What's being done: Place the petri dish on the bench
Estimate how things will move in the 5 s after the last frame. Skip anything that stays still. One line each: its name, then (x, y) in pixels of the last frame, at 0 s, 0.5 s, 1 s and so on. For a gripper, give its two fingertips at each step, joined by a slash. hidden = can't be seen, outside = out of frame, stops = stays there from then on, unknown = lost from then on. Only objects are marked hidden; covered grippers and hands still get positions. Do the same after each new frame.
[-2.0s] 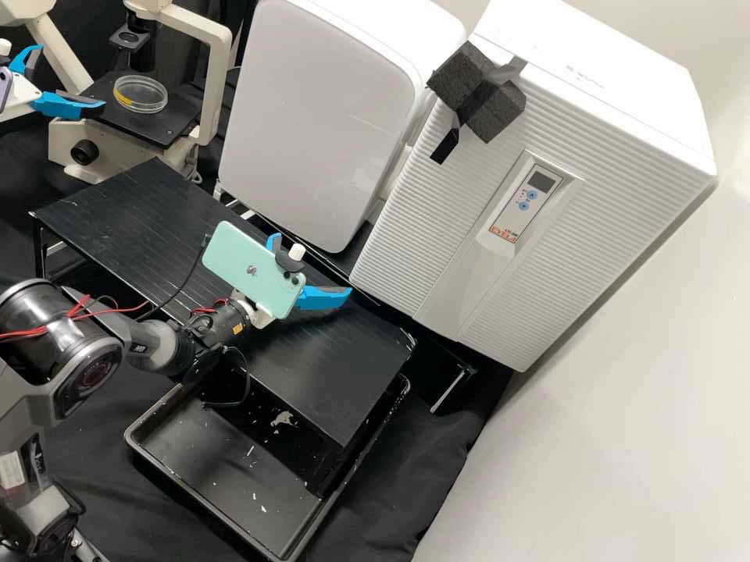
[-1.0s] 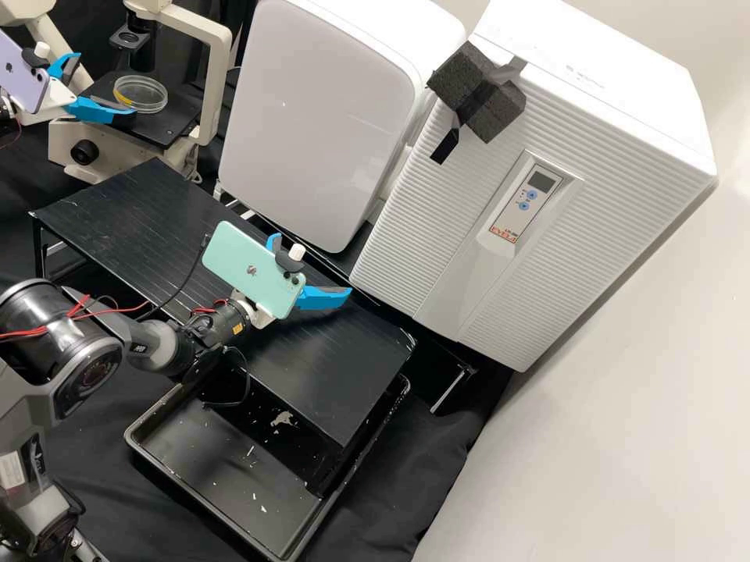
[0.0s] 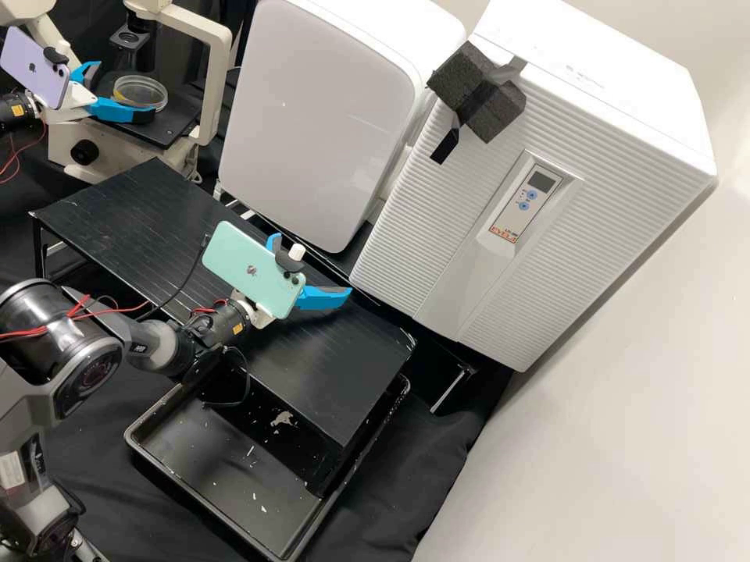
clear petri dish: (141, 94) (141, 94) (140, 92) (138, 86) (135, 84) (132, 85) (125, 97) stops
left gripper: (155, 109)/(100, 62) (156, 107)/(102, 63) (156, 104)/(104, 63) (149, 97)/(108, 64) (145, 95)/(112, 67) (141, 95)/(109, 69) (132, 108)/(101, 80) (135, 112)/(103, 83) (137, 117)/(96, 79) (131, 118)/(77, 68) (136, 109)/(81, 60)

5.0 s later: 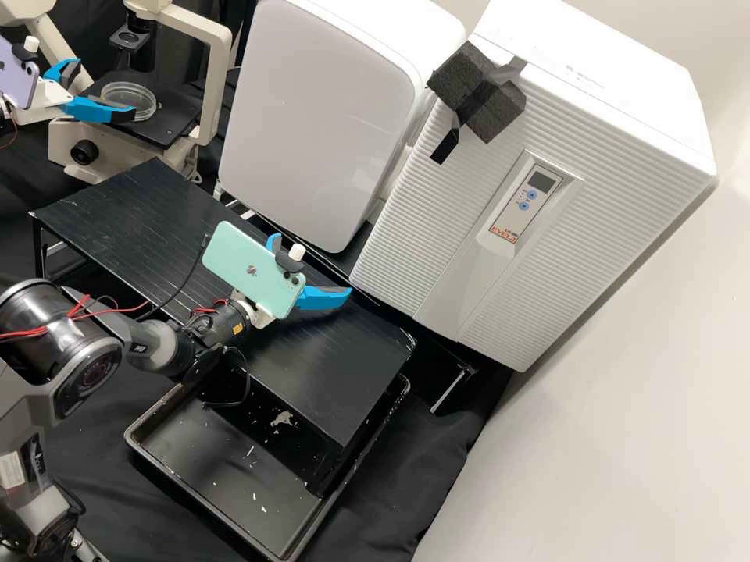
clear petri dish: (129, 101) (129, 101) (129, 101) (129, 101) (128, 98) (128, 96) (124, 92) (109, 75) (114, 91) (131, 118) (179, 183)
left gripper: (136, 109)/(81, 60) (144, 118)/(90, 69) (147, 117)/(92, 70) (150, 115)/(94, 70) (148, 110)/(103, 74) (146, 107)/(110, 75) (141, 103)/(105, 71) (125, 84)/(90, 52) (129, 101)/(95, 68) (145, 129)/(116, 95) (183, 199)/(175, 155)

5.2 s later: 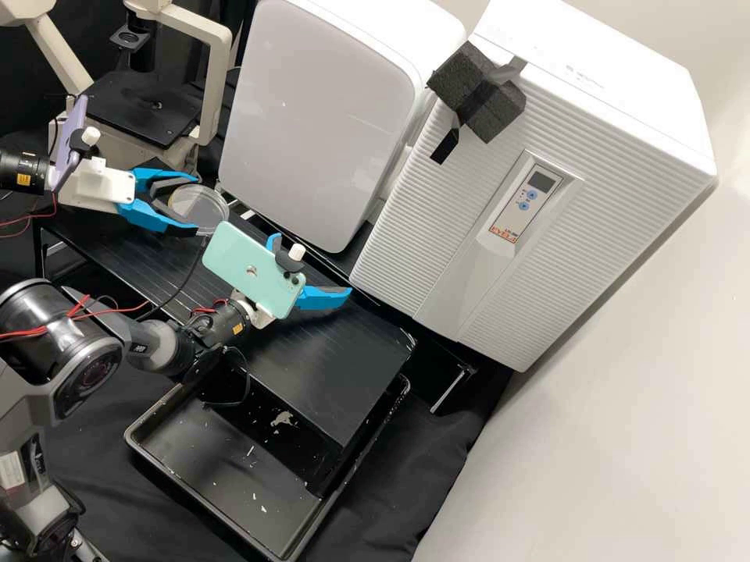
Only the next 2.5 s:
clear petri dish: (198, 210) (199, 245) (215, 254) (220, 262) stops
left gripper: (198, 227)/(199, 179) (193, 262)/(210, 213) (211, 274)/(227, 224) (217, 280)/(232, 232) stops

